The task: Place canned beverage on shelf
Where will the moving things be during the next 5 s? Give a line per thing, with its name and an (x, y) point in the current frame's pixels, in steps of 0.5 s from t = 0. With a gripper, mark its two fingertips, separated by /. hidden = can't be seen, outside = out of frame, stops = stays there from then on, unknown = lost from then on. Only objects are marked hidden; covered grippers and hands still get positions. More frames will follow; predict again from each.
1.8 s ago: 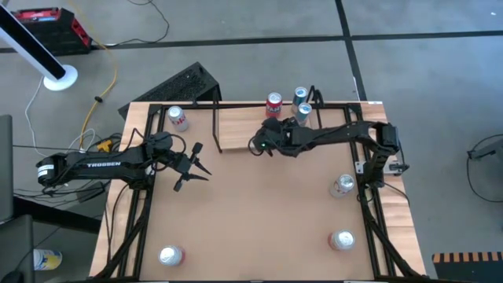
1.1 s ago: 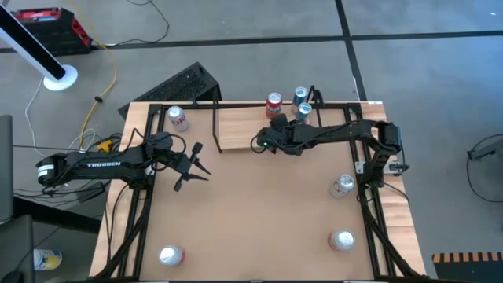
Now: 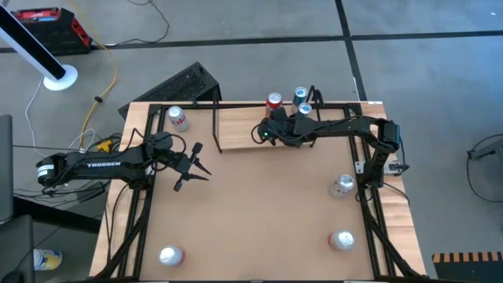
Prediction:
silver Diet Coke can: (178, 119) (178, 119) (178, 119) (178, 119) (178, 119) (178, 119) (178, 119) (178, 119) (178, 118) (178, 112) (200, 90)
robot's left gripper: (212, 174)/(209, 178) (212, 174)/(209, 178) (212, 174)/(209, 178) (212, 174)/(209, 179) (211, 146)/(212, 151) (175, 107)/(178, 110) (172, 99)/(180, 105) (172, 107)/(184, 116) (173, 112)/(184, 121) (174, 105)/(183, 114) (186, 77)/(197, 88)
robot's right gripper: (268, 124)/(286, 118) (265, 120)/(283, 113) (266, 114)/(284, 105) (289, 169)/(305, 154) (301, 183)/(317, 168) (288, 170)/(305, 156) (290, 162)/(307, 150) stops

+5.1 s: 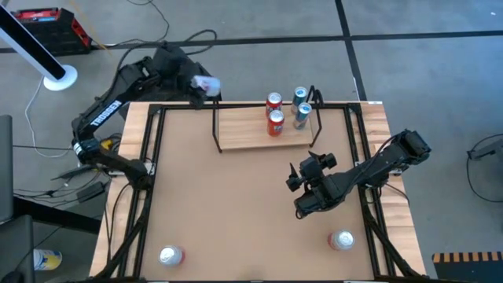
silver Diet Coke can: (205, 86) (240, 113) (242, 116) (244, 119) (244, 121) hidden (244, 121) (246, 120) (249, 118) stops
robot's left gripper: (195, 78)/(205, 90) (234, 103)/(240, 116) (235, 116)/(239, 128) (236, 113)/(242, 129) (222, 109)/(229, 126) (238, 129)/(240, 140) (239, 123)/(239, 123) (239, 120)/(239, 120) (242, 116)/(242, 116) (245, 127)/(245, 127) (251, 121)/(251, 121)

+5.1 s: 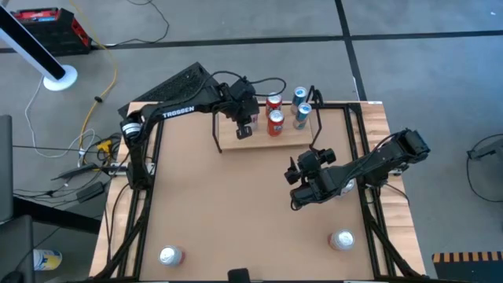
robot's left gripper: (252, 120)/(252, 120) (250, 113)/(250, 113) (251, 111)/(251, 111) (250, 110)/(250, 110) (251, 108)/(251, 108) (235, 115)/(235, 115) (204, 142)/(204, 142) (199, 162)/(199, 162) stops
robot's right gripper: (291, 156)/(309, 146) (291, 156)/(309, 146) (291, 156)/(309, 146) (291, 156)/(309, 146) (291, 156)/(309, 146) (290, 157)/(308, 147) (286, 180)/(302, 169) (313, 184)/(333, 177) (333, 189)/(355, 190) (335, 184)/(357, 185) (333, 184)/(354, 186)

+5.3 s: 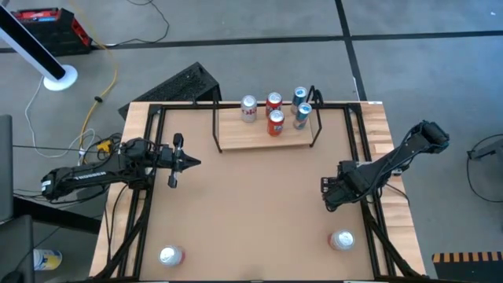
silver Diet Coke can: hidden (323, 176) hidden hidden (253, 125) stops
robot's right gripper: (335, 185)/(351, 185) (312, 178)/(328, 176) (255, 151)/(269, 142) (240, 133)/(252, 123) (246, 129)/(257, 119) (248, 131)/(259, 121) (248, 131)/(260, 121) (246, 132)/(259, 121) (245, 127)/(258, 116) (254, 146)/(268, 132) (280, 234)/(294, 217)

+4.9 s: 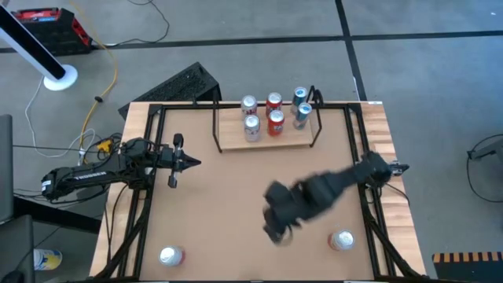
white and pink can: (341, 240) hidden hidden hidden hidden hidden (310, 207) (269, 166) (243, 123) (233, 101) (231, 106)
robot's right gripper: (272, 219)/(285, 201) (316, 242)/(334, 233) (335, 248)/(355, 242) (338, 246)/(357, 240) (333, 242)/(352, 236) (333, 241)/(350, 235) (308, 213)/(324, 205) (268, 169)/(279, 158) (249, 130)/(256, 115) (237, 109)/(244, 93) (234, 114)/(240, 98)

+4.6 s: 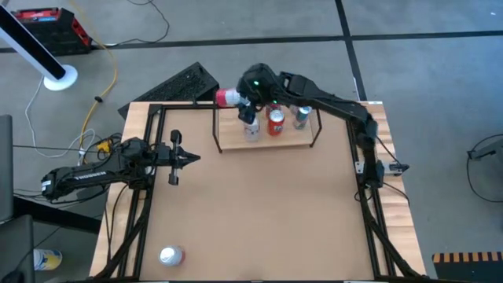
white and pink can: (232, 97) (231, 108) (231, 119) (229, 130) (233, 134) (238, 136) (240, 137) (240, 138) (240, 138) (239, 137) (238, 133)
robot's right gripper: (236, 107)/(242, 91) (235, 115)/(240, 100) (235, 128)/(237, 112) (234, 135)/(235, 119) (237, 141)/(239, 125) (240, 142)/(242, 126) (238, 142)/(240, 125) (244, 140)/(247, 123) (251, 170)/(253, 160) (247, 167)/(247, 166) (242, 145)/(242, 145)

